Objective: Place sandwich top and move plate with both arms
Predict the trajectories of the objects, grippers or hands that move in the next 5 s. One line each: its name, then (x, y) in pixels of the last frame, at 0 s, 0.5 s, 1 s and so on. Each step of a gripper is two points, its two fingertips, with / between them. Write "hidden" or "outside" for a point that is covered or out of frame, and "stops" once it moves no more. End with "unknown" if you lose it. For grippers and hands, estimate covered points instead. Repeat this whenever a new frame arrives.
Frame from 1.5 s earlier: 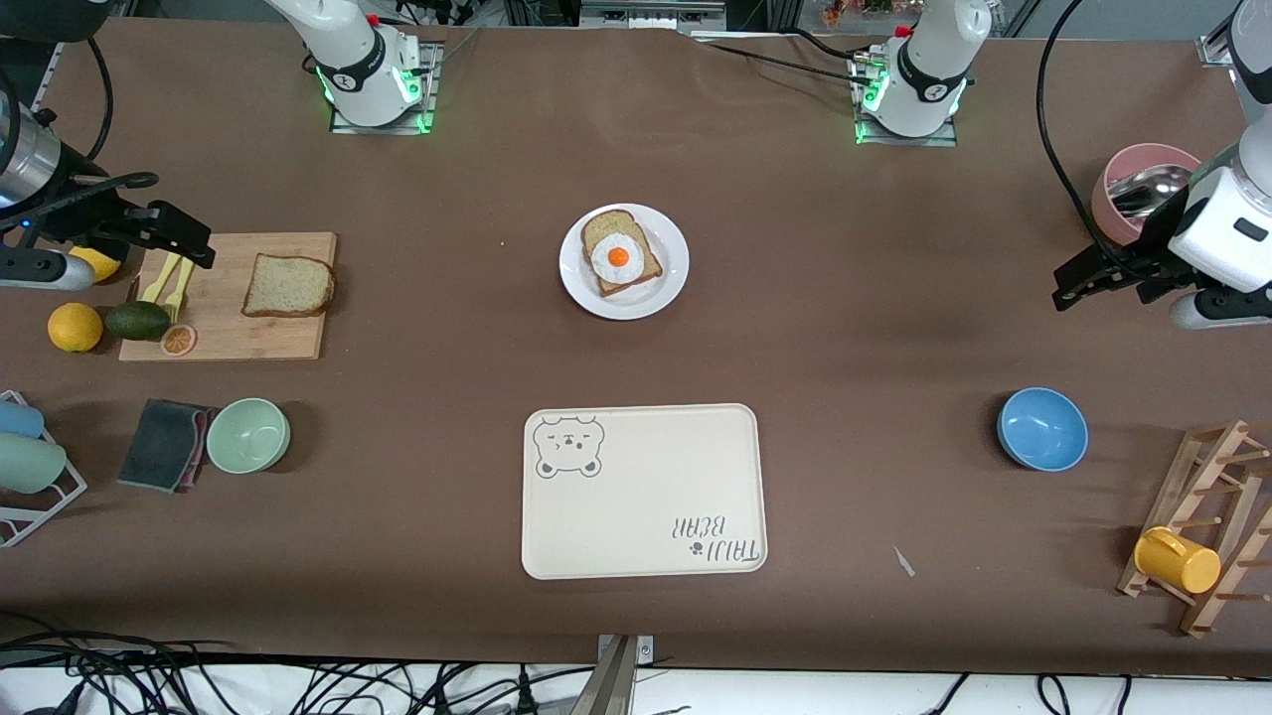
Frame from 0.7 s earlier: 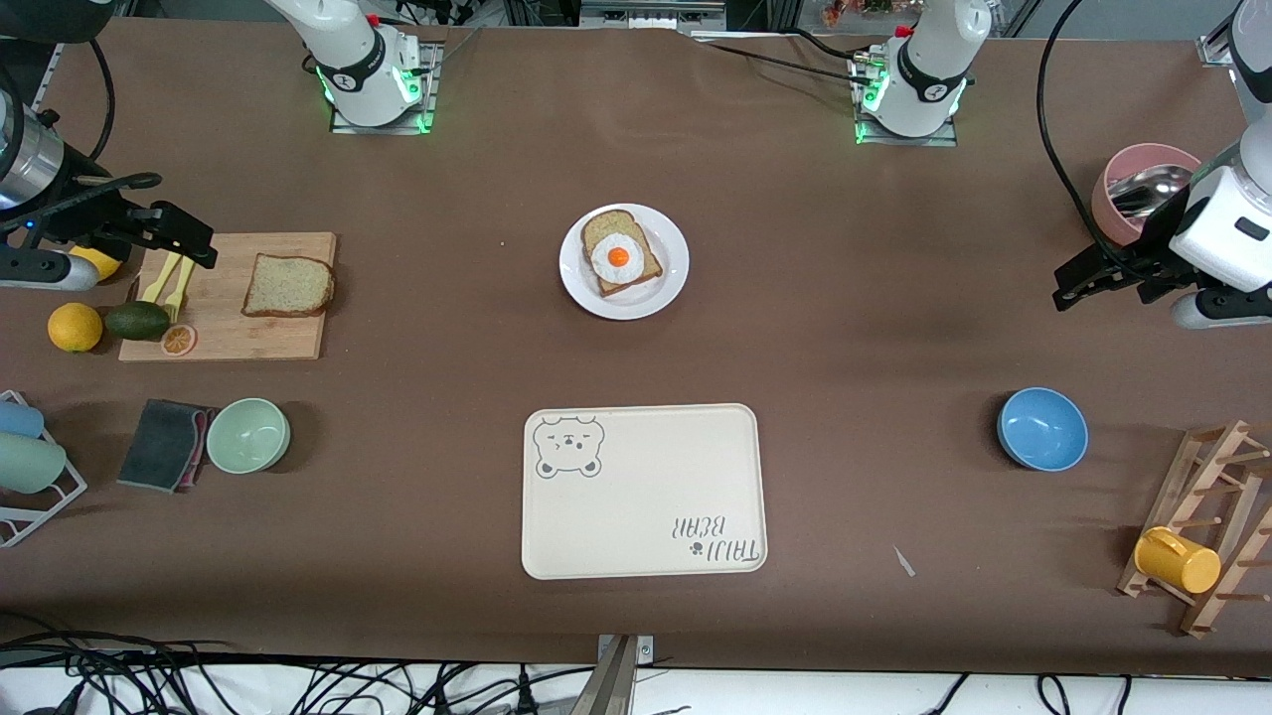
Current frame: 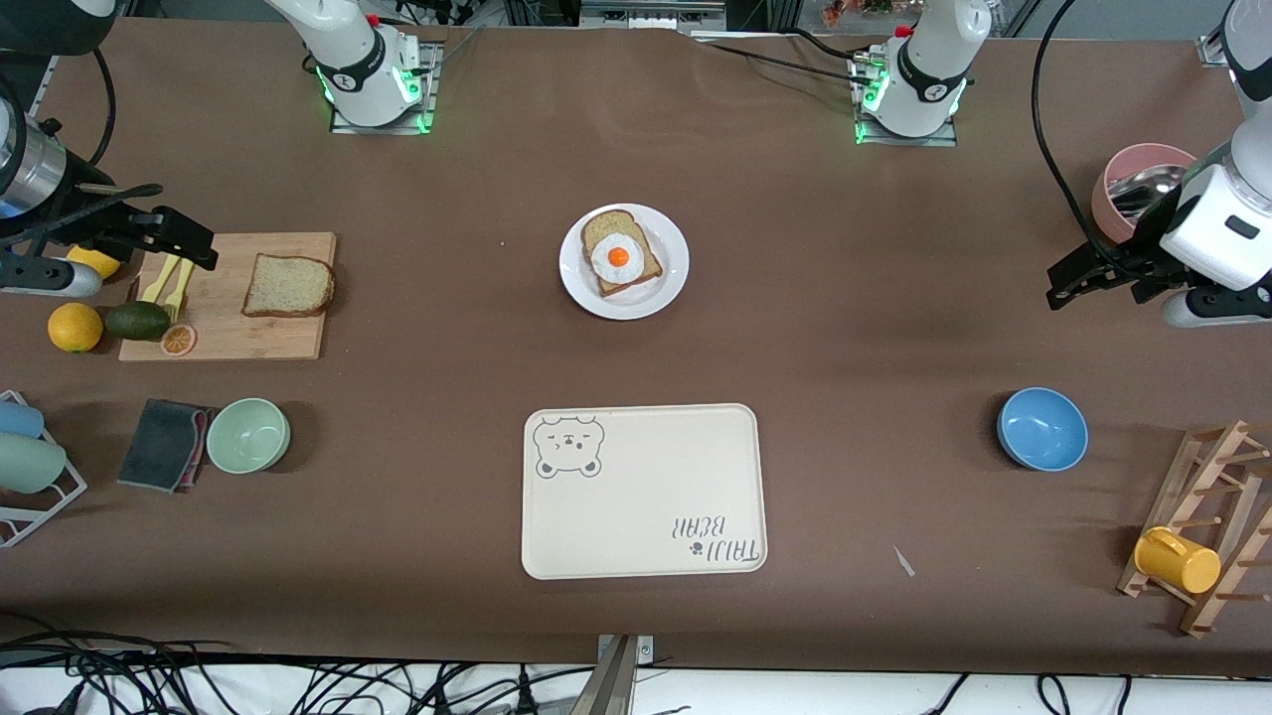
robot's right gripper: (134, 256)/(211, 263) (136, 250)/(212, 260) (144, 249)/(219, 258) (177, 256)/(251, 262) (227, 278)/(295, 283) (266, 275)/(329, 279) (280, 278)/(335, 286) (294, 288)/(343, 296) (300, 288)/(342, 297) (311, 291)/(332, 295) (306, 291)/(312, 293)

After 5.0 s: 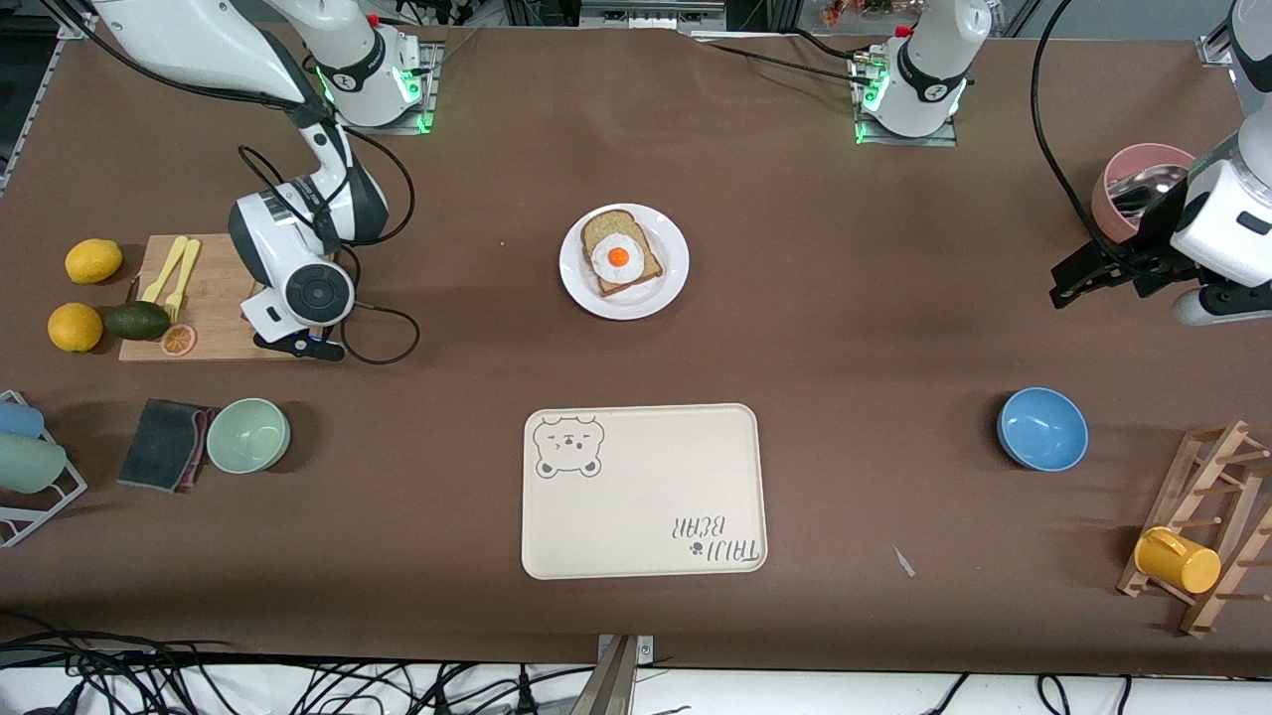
plain bread slice: hidden hidden (487, 276) (524, 270) (575, 262) (603, 259) (604, 260) (623, 272) stops
robot's right gripper: (306, 291)/(311, 293) (339, 285)/(345, 287) (473, 261)/(479, 261) (597, 223)/(602, 222) (618, 228)/(622, 228) (623, 236)/(628, 235) (626, 235)/(631, 234) (620, 238)/(653, 231) (590, 268)/(634, 263) (492, 300)/(553, 301) (359, 298)/(427, 312)

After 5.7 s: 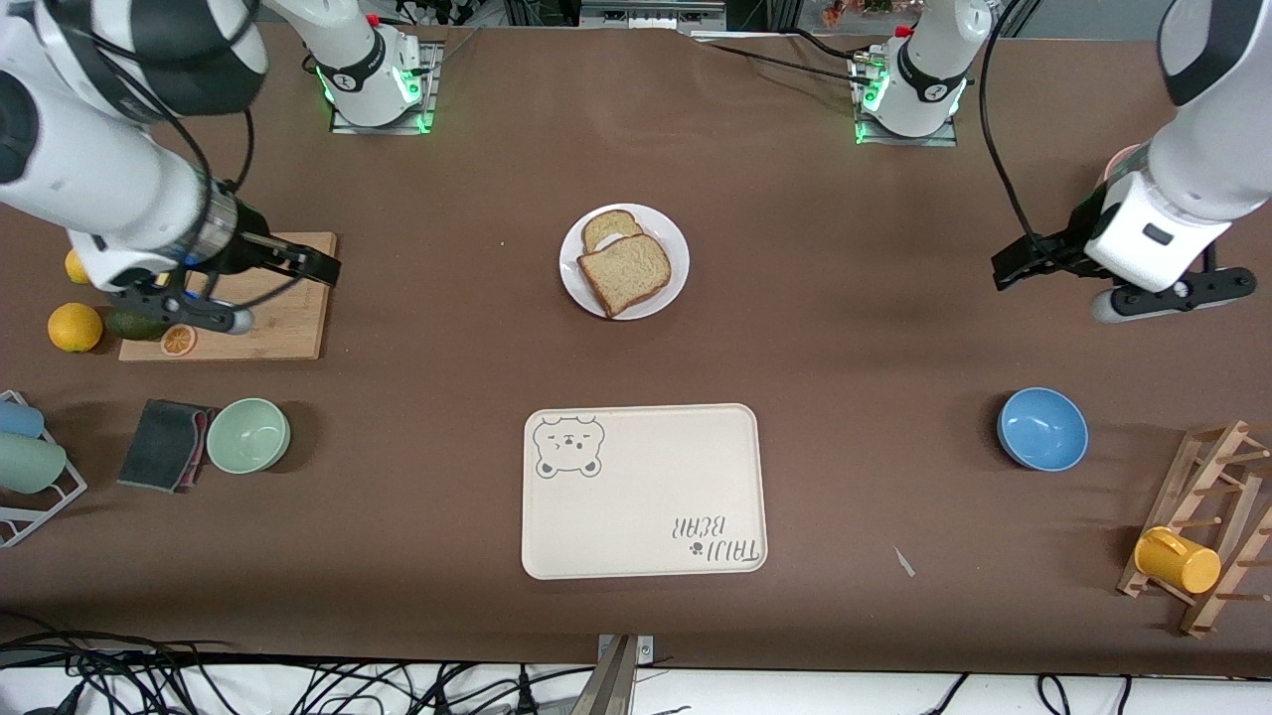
robot's left gripper: (999, 282)/(1073, 270) (933, 287)/(1000, 282) (884, 292)/(940, 295) (826, 286)/(871, 293) (765, 278)/(803, 286) (702, 261)/(736, 270) (679, 254)/(707, 267) (673, 247)/(700, 260) (664, 240)/(688, 251) stops
robot's right gripper: (266, 261)/(333, 279) (187, 246)/(257, 256) (147, 252)/(222, 261) (124, 267)/(198, 278) (144, 261)/(213, 270) stops

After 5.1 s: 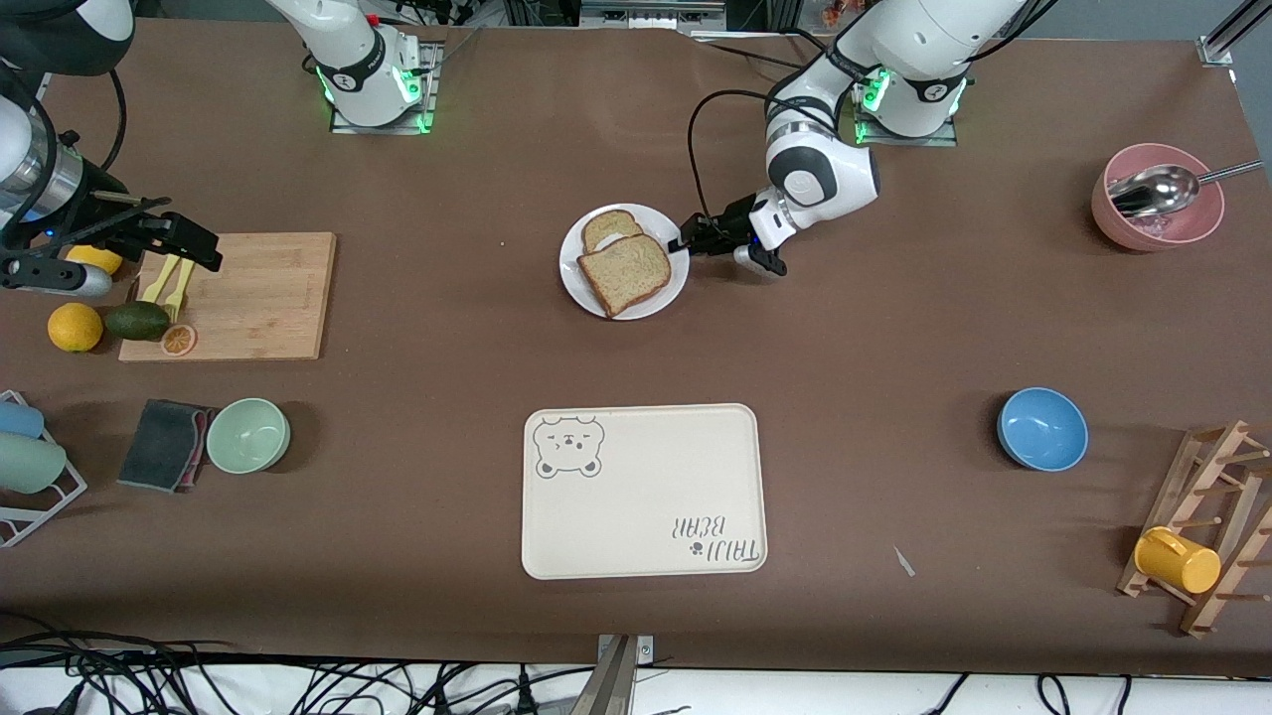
plain bread slice: (626, 274) (624, 274) (623, 277) (633, 324) (642, 395) (658, 474) (657, 499) (652, 500) (657, 505) stops
white round plate: (624, 260) (622, 260) (621, 263) (631, 310) (637, 379) (649, 456) (648, 482) (644, 483) (649, 488) stops
bread slice with fried egg: (620, 252) (618, 252) (617, 255) (624, 299) (627, 367) (637, 446) (635, 474) (630, 475) (635, 478) stops
robot's left gripper: (669, 249)/(679, 253) (670, 250)/(672, 251) (669, 251)/(671, 252) (681, 290)/(682, 291) (682, 343)/(683, 344) (698, 427)/(699, 427) (683, 437)/(684, 437) (679, 440)/(680, 440) (686, 445)/(687, 444) (693, 454)/(704, 448) (708, 461)/(730, 449)
robot's right gripper: (142, 255)/(215, 264) (141, 255)/(214, 265) (143, 263)/(215, 272) (152, 276)/(224, 284) (153, 278)/(225, 286) (167, 283)/(240, 288) (167, 287)/(239, 293) (171, 297)/(245, 302) stops

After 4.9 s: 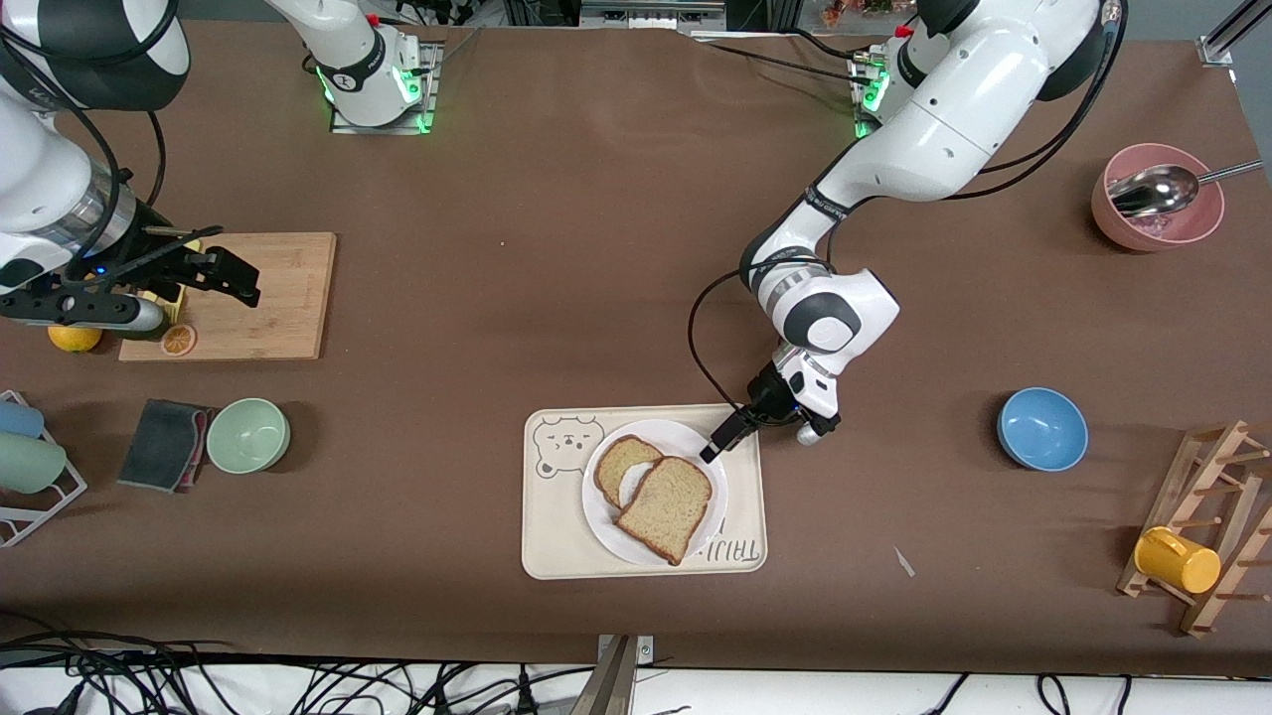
robot's left gripper: (703, 459)/(722, 448) (715, 458)/(740, 445) (729, 462)/(754, 448) (765, 493)/(781, 478) (784, 503)/(798, 484) (811, 459)/(841, 447) (865, 398)/(913, 390) (937, 371)/(993, 358) (987, 374)/(1047, 358) (1060, 364)/(1123, 346) (1064, 341)/(1130, 324)

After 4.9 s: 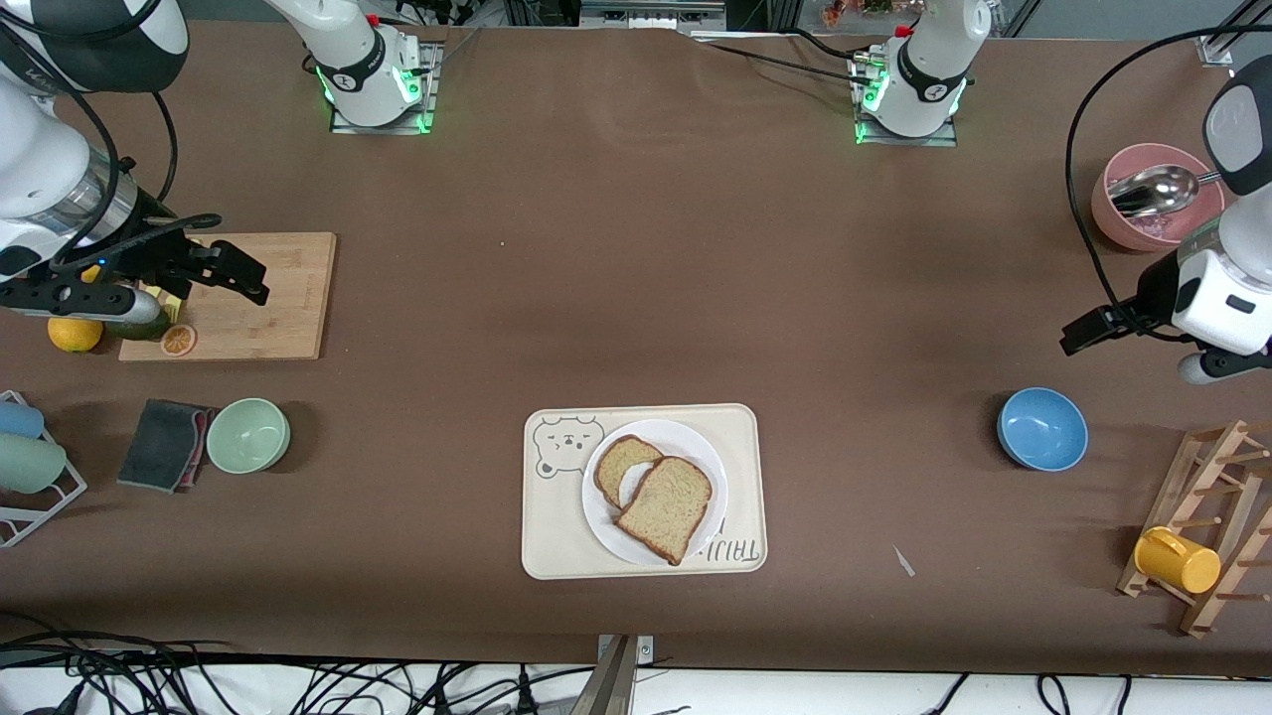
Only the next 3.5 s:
robot's left gripper: (1065, 346)/(1130, 328) (1060, 321)/(1128, 304) (1052, 322)/(1119, 305) (1053, 321)/(1120, 305) (1072, 314)/(1141, 297) (1068, 296)/(1141, 281) stops

